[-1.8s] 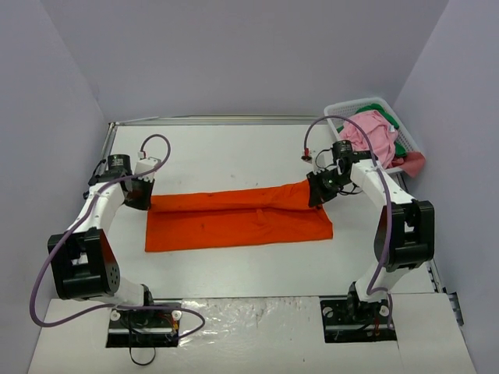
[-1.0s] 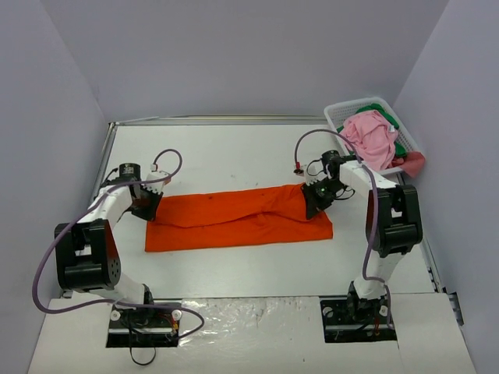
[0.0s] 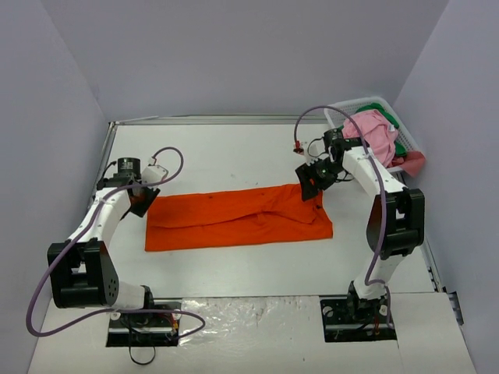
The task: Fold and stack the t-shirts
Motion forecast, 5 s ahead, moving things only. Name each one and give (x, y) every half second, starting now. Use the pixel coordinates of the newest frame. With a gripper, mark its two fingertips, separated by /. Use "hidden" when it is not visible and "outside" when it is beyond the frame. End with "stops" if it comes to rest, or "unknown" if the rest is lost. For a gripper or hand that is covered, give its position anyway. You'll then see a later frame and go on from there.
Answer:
robot's right gripper: (303, 200)/(312, 193) (302, 190)/(311, 184) (307, 186)/(315, 181) (309, 189)/(310, 188) (311, 183)/(313, 182) (308, 186)/(316, 181) (302, 189)/(306, 185) (282, 213)/(286, 207) (277, 207)/(280, 201) (275, 209)/(276, 208) (274, 218)/(275, 216)

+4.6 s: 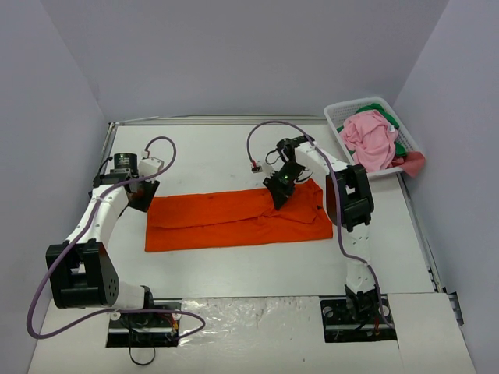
robot's left gripper: (135, 203)/(146, 208) (136, 202)/(147, 206) (137, 202)/(147, 207) (137, 202)/(147, 207) (137, 202)/(147, 207) (137, 203)/(147, 207) (137, 204)/(148, 208) (139, 204)/(149, 208) (139, 202)/(150, 207) (158, 205)/(160, 206) (163, 208)/(165, 209)
robot's right gripper: (276, 210)/(276, 209) (273, 221)/(273, 220) (267, 231)/(268, 230) (266, 243)/(268, 237) (264, 253)/(265, 244) (262, 230)/(262, 229) (268, 227)/(269, 226) (280, 244)/(281, 242) (288, 240)/(288, 239) (293, 238)/(294, 237) (293, 238)/(294, 237)

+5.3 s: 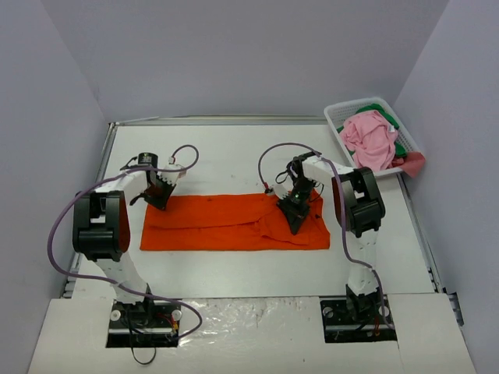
orange t-shirt: (235, 222) (233, 205) (236, 195) (241, 190) (241, 190) (241, 190) (241, 187) (241, 184) stops
robot's left gripper: (163, 208)/(165, 209) (175, 219)/(177, 221) (204, 236)/(205, 238) (210, 198)/(211, 200) (165, 186)/(167, 187) (146, 182)/(148, 183) (134, 185)/(137, 185) (125, 189)/(128, 189) stops
robot's right gripper: (293, 233)/(293, 232) (275, 177)/(276, 176) (272, 146)/(273, 145) (274, 129)/(275, 128) (265, 153)/(266, 152) (279, 157)/(280, 156) (276, 153)/(277, 152) (269, 145)/(270, 144) (272, 146)/(273, 145) (264, 151)/(265, 150) (237, 181)/(238, 180)

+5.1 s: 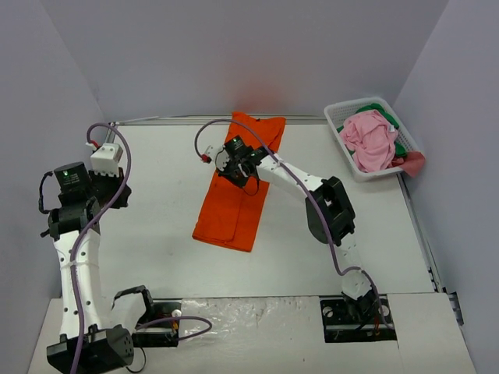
orange t-shirt: (241, 183) (241, 183) (249, 183) (252, 177) stops
robot's left gripper: (127, 190)/(130, 190) (127, 190)/(130, 190) (129, 189)/(133, 190) (131, 189)/(134, 190) (131, 189)/(135, 190) (151, 189)/(167, 198) (197, 215)/(203, 231) (219, 220)/(222, 233) (223, 225)/(225, 238) (224, 233)/(225, 238) (227, 231)/(227, 234)
robot's right gripper: (235, 184)/(235, 183) (235, 201)/(236, 199) (247, 199)/(247, 198) (254, 185)/(254, 184) (254, 181)/(255, 180) (279, 191)/(294, 167) (322, 196)/(344, 178) (338, 194)/(361, 184) (343, 195)/(365, 187) stops

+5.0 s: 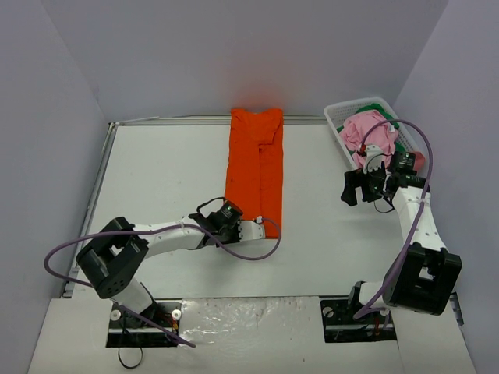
robot's right gripper: (342, 197)/(364, 190) (341, 197)/(362, 190) (313, 213)/(328, 195) (309, 219)/(321, 203) (312, 218)/(326, 202) (313, 217)/(326, 202) (313, 217)/(327, 202) (307, 219)/(318, 202) (292, 233)/(295, 222) (282, 239)/(284, 230) (280, 235)/(283, 223)

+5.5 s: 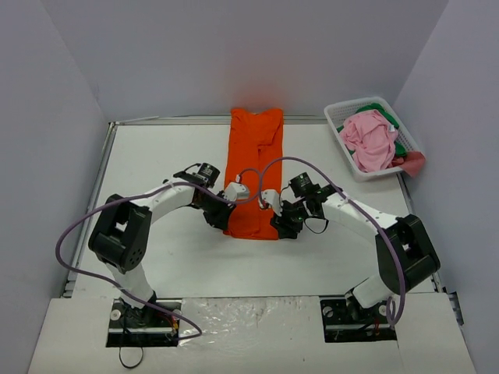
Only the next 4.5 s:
orange t-shirt: (254, 174) (254, 174) (254, 174) (254, 174) (254, 174) (254, 177) (254, 185) (252, 189) (252, 186) (253, 183)
robot's left gripper: (226, 228)/(227, 230) (224, 227)/(224, 229) (223, 227)/(224, 229) (223, 227)/(224, 229) (223, 227)/(223, 229) (219, 228)/(220, 229) (218, 241)/(218, 243) (216, 251)/(216, 252) (220, 235)/(220, 237) (220, 215)/(220, 217)
robot's right gripper: (279, 237)/(280, 227) (276, 246)/(276, 235) (274, 243)/(275, 232) (274, 245)/(274, 234) (273, 238)/(273, 234) (277, 239)/(277, 237) (281, 244)/(281, 243) (283, 247)/(282, 245) (280, 234)/(280, 232) (281, 212)/(281, 210)

